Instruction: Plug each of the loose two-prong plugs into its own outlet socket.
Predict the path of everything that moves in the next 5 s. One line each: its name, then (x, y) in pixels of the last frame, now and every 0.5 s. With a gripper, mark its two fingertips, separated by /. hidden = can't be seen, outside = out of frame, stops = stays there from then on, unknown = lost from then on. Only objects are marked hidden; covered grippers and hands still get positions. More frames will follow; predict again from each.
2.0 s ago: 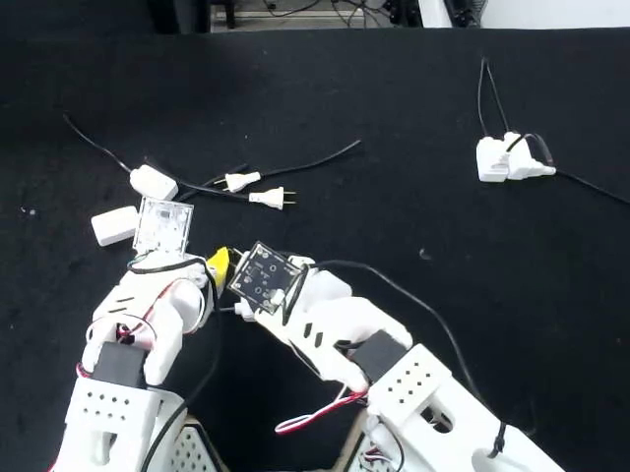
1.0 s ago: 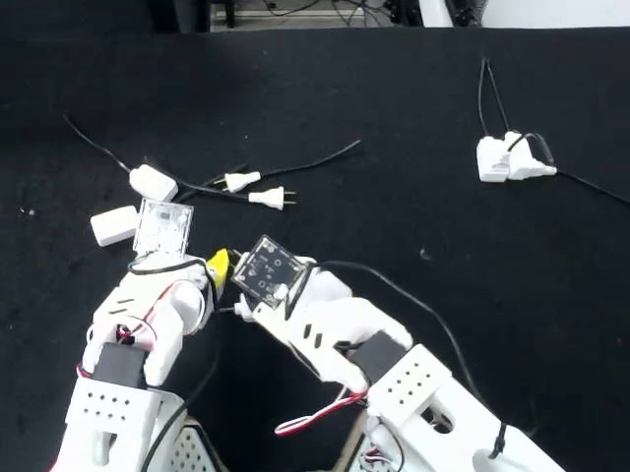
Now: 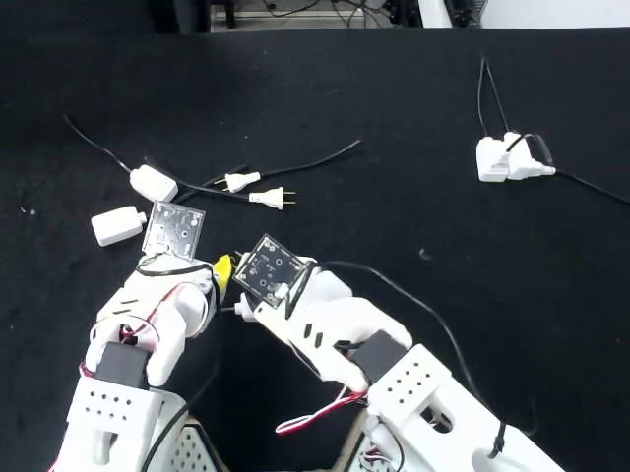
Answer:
white two-prong plug with black cord: (253, 265) (230, 252) hidden hidden hidden hidden hidden hidden hidden hidden hidden
left gripper: (229, 255)/(192, 247) (237, 276)/(208, 263) (215, 249)/(173, 244) (207, 238)/(159, 237) stops
right gripper: (248, 274)/(260, 256) (243, 274)/(258, 255) (287, 228)/(301, 213) (335, 209)/(349, 195) (351, 245)/(365, 233) (377, 275)/(391, 263) (441, 273)/(457, 268) (476, 275)/(493, 273) (483, 278)/(500, 277) (474, 274)/(492, 271) (430, 261)/(447, 254)

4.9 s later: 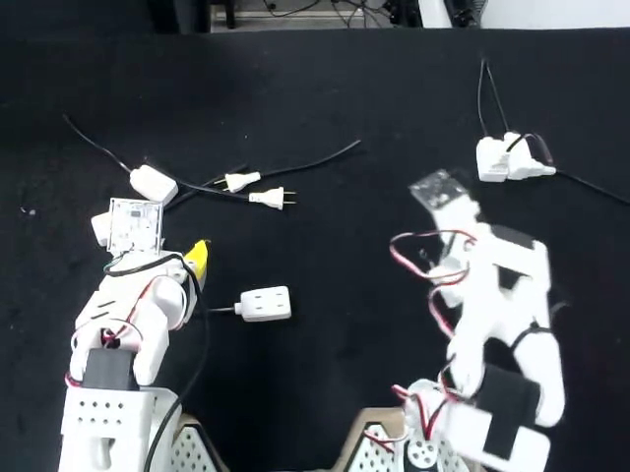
white two-prong plug with black cord: hidden hidden hidden hidden hidden hidden (228, 254) hidden hidden hidden (506, 252)
left gripper: (205, 240)/(159, 239) (204, 240)/(156, 239) (197, 238)/(143, 241) (219, 238)/(178, 239) (226, 241)/(187, 237) (225, 244)/(184, 238) (219, 247)/(177, 239) stops
right gripper: (454, 266)/(471, 261) (345, 247)/(360, 235) (276, 260)/(289, 244) (242, 265)/(254, 248) (232, 268)/(244, 250) (233, 269)/(245, 250) (243, 274)/(255, 253) (266, 266)/(277, 247) (290, 253)/(301, 235) (308, 248)/(319, 230) (347, 252)/(358, 234)

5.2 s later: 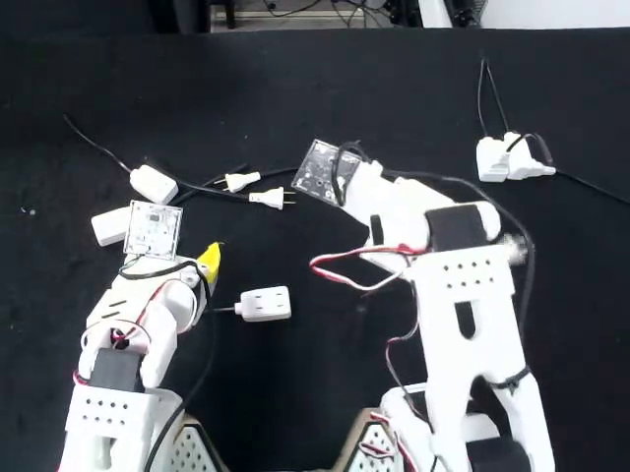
white two-prong plug with black cord: (506, 252) hidden hidden hidden hidden (522, 332) (522, 332) (508, 325) (472, 306) (430, 274) (382, 253)
left gripper: (219, 243)/(176, 239) (219, 243)/(176, 239) (219, 243)/(176, 239) (219, 243)/(176, 239) (219, 243)/(176, 239) (215, 242)/(173, 239) (206, 240)/(162, 238) stops
right gripper: (371, 249)/(383, 232) (452, 252)/(467, 238) (501, 316)/(512, 299) (506, 323)/(518, 304) (511, 331)/(523, 310) (516, 339)/(528, 316) (517, 342)/(527, 321) (503, 333)/(512, 314) (470, 314)/(482, 297) (429, 282)/(444, 268) (381, 264)/(399, 252)

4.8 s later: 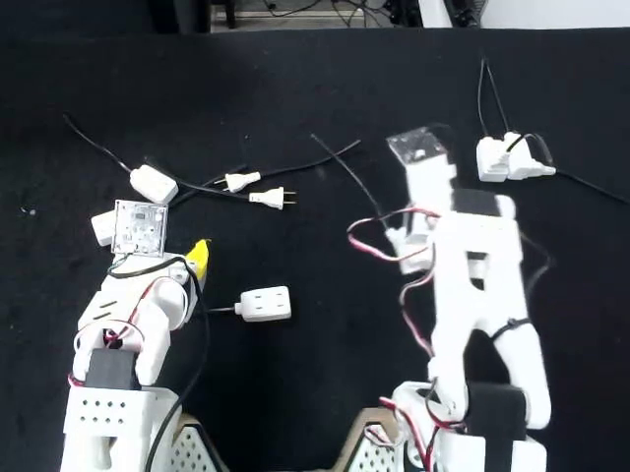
white two-prong plug with black cord: (398, 243) (357, 268) (360, 277) (356, 286) (344, 290) (332, 291) (336, 295) (365, 306) (394, 317) (399, 317) (388, 327)
right gripper: (396, 253)/(413, 241) (359, 280)/(377, 267) (371, 289)/(390, 269) (366, 297)/(384, 273) (343, 302)/(361, 279) (327, 299)/(346, 282) (328, 298)/(347, 284) (354, 299)/(373, 287) (381, 301)/(400, 290) (401, 303)/(422, 293) (393, 316)/(407, 299)

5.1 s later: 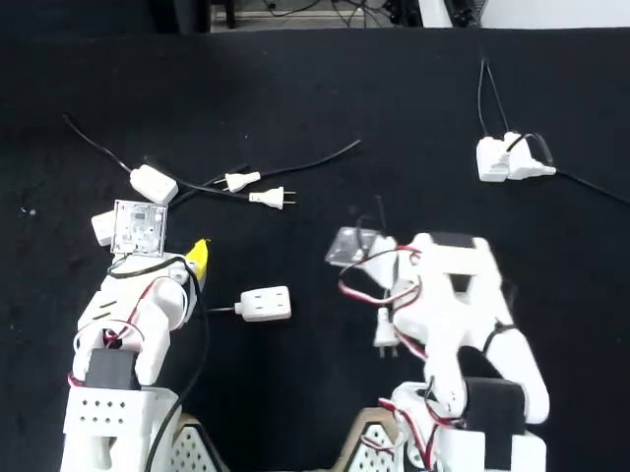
white two-prong plug with black cord: (385, 329) (359, 328) (355, 317) (350, 306) (350, 306) (350, 314) (348, 323) (346, 311) (345, 309) (343, 302) (350, 303)
right gripper: (390, 319)/(402, 301) (369, 326)/(378, 307) (369, 322)/(373, 297) (369, 318)/(368, 287) (362, 319)/(360, 291) (357, 325)/(354, 300) (355, 330)/(352, 309) (348, 321)/(352, 301) (343, 320)/(348, 299) (340, 312)/(348, 293) (319, 295)/(329, 276)

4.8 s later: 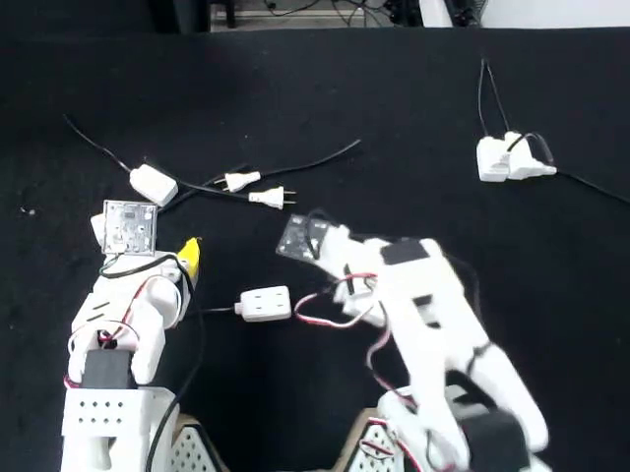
white two-prong plug with black cord: (350, 303) hidden hidden (256, 239) (251, 243) (243, 250) (248, 252) (255, 255) (254, 257) (260, 258) (275, 261)
left gripper: (196, 238)/(153, 239) (204, 240)/(162, 239) (215, 234)/(173, 233) (225, 228)/(184, 227) (235, 233)/(195, 229) (237, 236)/(199, 229) (237, 236)/(199, 229) (238, 237)/(199, 230) stops
right gripper: (346, 313)/(355, 293) (278, 268)/(289, 251) (265, 259)/(277, 241) (253, 249)/(265, 231) (248, 254)/(260, 236) (241, 261)/(253, 243) (245, 263)/(257, 245) (251, 267)/(265, 250) (252, 268)/(266, 252) (258, 269)/(271, 253) (271, 272)/(285, 255)

